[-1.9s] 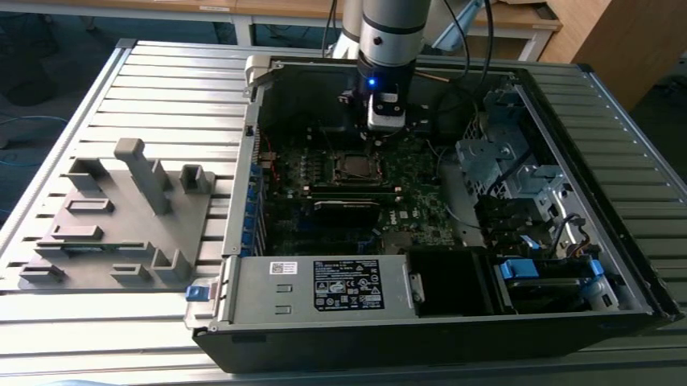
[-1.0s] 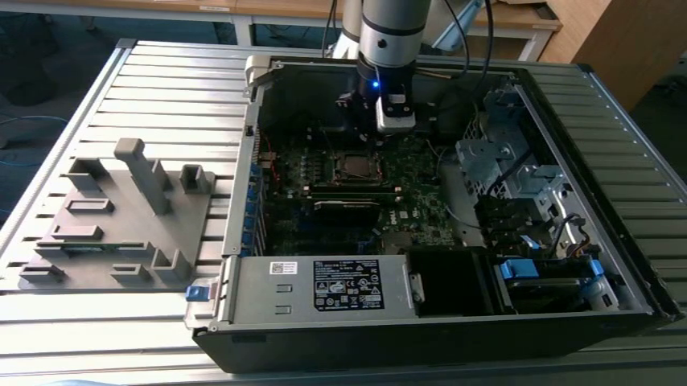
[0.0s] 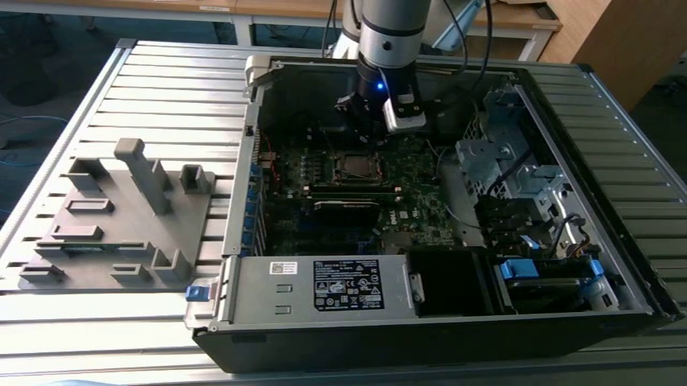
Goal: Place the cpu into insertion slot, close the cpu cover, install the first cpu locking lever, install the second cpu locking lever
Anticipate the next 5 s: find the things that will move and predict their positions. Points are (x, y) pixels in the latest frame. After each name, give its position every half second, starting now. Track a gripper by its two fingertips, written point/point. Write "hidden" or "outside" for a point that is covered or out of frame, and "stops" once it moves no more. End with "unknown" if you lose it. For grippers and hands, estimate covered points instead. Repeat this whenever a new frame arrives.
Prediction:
gripper: (373, 153)/(372, 153) (373, 153)/(372, 153) (373, 153)/(372, 153) (373, 153)/(372, 153) (372, 153)/(372, 153) (368, 154)/(368, 154) (365, 156)/(365, 156) (364, 158)/(364, 158) (364, 160)/(363, 160) (359, 161)/(359, 161) (357, 161)/(357, 161)

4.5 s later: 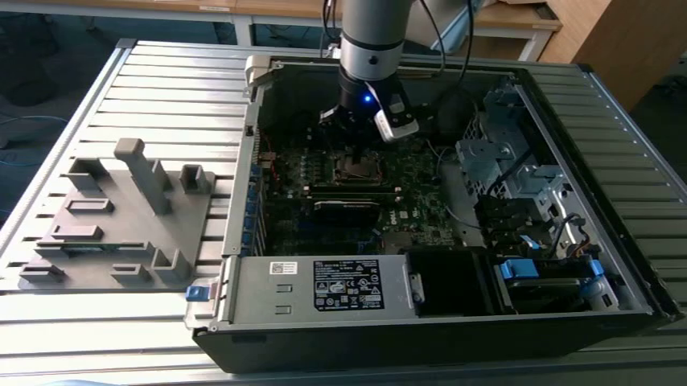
metal cpu locking lever: (366, 165) (365, 166) (363, 168) (359, 171) (358, 172) stops
gripper: (359, 161)/(359, 161) (357, 161)/(357, 161) (355, 161)/(355, 161) (347, 162)/(347, 162) (346, 164)/(345, 164) stops

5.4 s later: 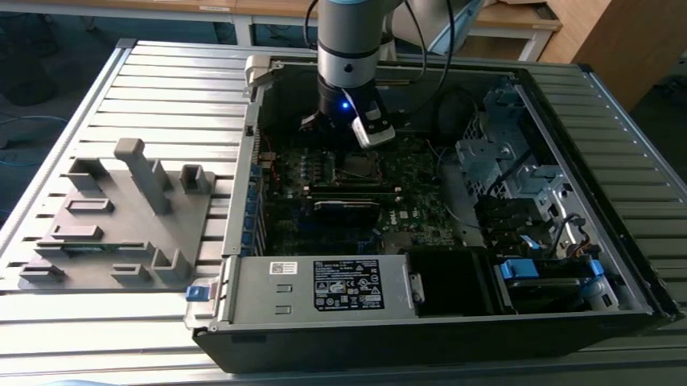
gripper: (343, 166)/(342, 166) (343, 162)/(343, 162) (343, 161)/(343, 161) (349, 161)/(349, 161) (357, 161)/(356, 161) stops

